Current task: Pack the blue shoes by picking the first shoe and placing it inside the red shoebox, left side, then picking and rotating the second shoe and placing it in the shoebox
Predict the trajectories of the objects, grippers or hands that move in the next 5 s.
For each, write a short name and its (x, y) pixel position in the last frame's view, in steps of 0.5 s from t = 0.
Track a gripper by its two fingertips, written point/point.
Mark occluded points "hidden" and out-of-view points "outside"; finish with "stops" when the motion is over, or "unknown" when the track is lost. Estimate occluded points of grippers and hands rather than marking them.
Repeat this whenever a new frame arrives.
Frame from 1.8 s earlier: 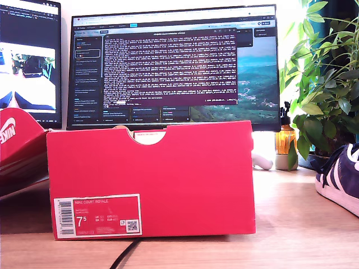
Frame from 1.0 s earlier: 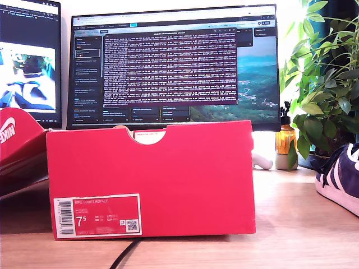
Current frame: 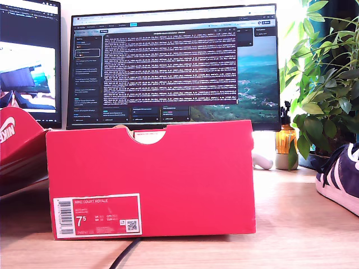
blue sneaker with white stripes: (347, 178) (347, 178) (347, 178) (347, 178) (347, 178) (337, 159) (313, 112) (288, 65) (235, 66) (189, 99) (160, 131)
left gripper: outside outside (16, 59)/(19, 54) (15, 110)/(19, 106) (15, 160)/(19, 157) (19, 190)/(23, 188) (29, 189)/(33, 186) (39, 187)/(44, 184) (43, 187)/(48, 184) stops
right gripper: outside outside (316, 90)/(320, 92) (328, 129)/(335, 127) (341, 168)/(350, 161) (334, 171)/(348, 164) (297, 120)/(321, 119) (260, 70)/(294, 73) (202, 66)/(239, 74) (158, 93)/(194, 103) (134, 119)/(169, 129)

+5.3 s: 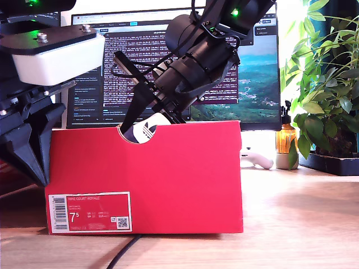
red shoebox: (130, 177) (124, 177) (118, 176) (113, 177) (107, 178) (103, 180) (107, 180) (107, 181) (110, 182) (113, 182) (114, 182)
blue sneaker with white stripes: (143, 150) (132, 139) (121, 127) (111, 130) (101, 153) (93, 171) hidden hidden hidden (104, 177) (104, 177)
left gripper: (43, 187)/(48, 184) (42, 186)/(47, 184) (42, 186)/(47, 183) (36, 185)/(42, 183) (22, 184)/(28, 181) (13, 171)/(19, 169) (16, 125)/(21, 123) (2, 118)/(3, 115) (13, 123)/(17, 121) (21, 125)/(26, 123) (49, 111)/(54, 108)
right gripper: (119, 134)/(154, 145) (113, 119)/(147, 126) (106, 103)/(140, 108) (112, 103)/(143, 106) (136, 123)/(159, 128) (152, 139)/(168, 145) (139, 138)/(153, 141) (154, 144)/(159, 145) (170, 150)/(175, 150) (201, 155)/(207, 155) (229, 134)/(235, 134)

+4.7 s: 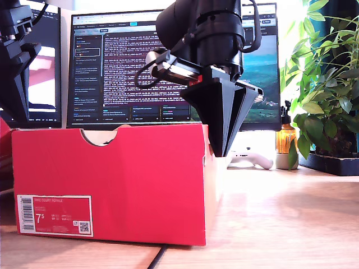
left gripper: (24, 125)/(29, 123) (65, 101)/(70, 98) (107, 78)/(112, 74) (128, 64)/(133, 60) (116, 66)/(120, 61) (98, 68)/(102, 63) (98, 68)/(102, 63) (98, 68)/(102, 63) (96, 69)/(101, 64) (95, 72)/(99, 67) (95, 72)/(99, 67)
right gripper: (218, 157)/(224, 157) (236, 119)/(242, 119) (253, 81)/(259, 81) (280, 62)/(287, 61) (311, 68)/(324, 66) outside outside outside outside outside outside

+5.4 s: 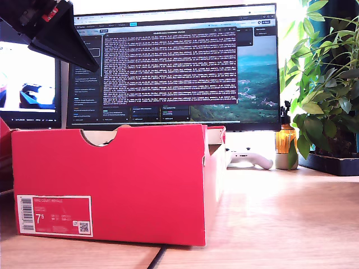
blue sneaker with white stripes: hidden hidden hidden hidden (328, 156) (287, 93) (246, 29) (193, 21) (168, 69) (170, 117) (173, 149)
right gripper: outside outside outside outside outside outside (266, 14)/(274, 18) (222, 20)/(229, 24) (195, 62)/(202, 66) (195, 103)/(202, 107) (197, 133)/(203, 137)

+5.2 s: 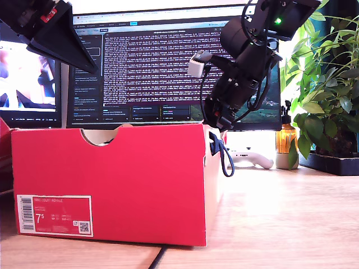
blue sneaker with white stripes: (174, 164) (169, 159) (166, 161) (167, 170) stops
left gripper: (93, 74)/(98, 69) (93, 74)/(98, 69) (91, 76)/(96, 71) (87, 79)/(91, 74) (43, 60)/(47, 56) (13, 75)/(17, 70) outside outside outside outside outside
right gripper: (197, 147)/(204, 150) (191, 140)/(198, 143) (189, 134)/(195, 136) (190, 128)/(195, 128) (222, 100)/(227, 101) (278, 96)/(282, 95) (313, 106)/(318, 105) (342, 117)/(347, 116) outside outside outside

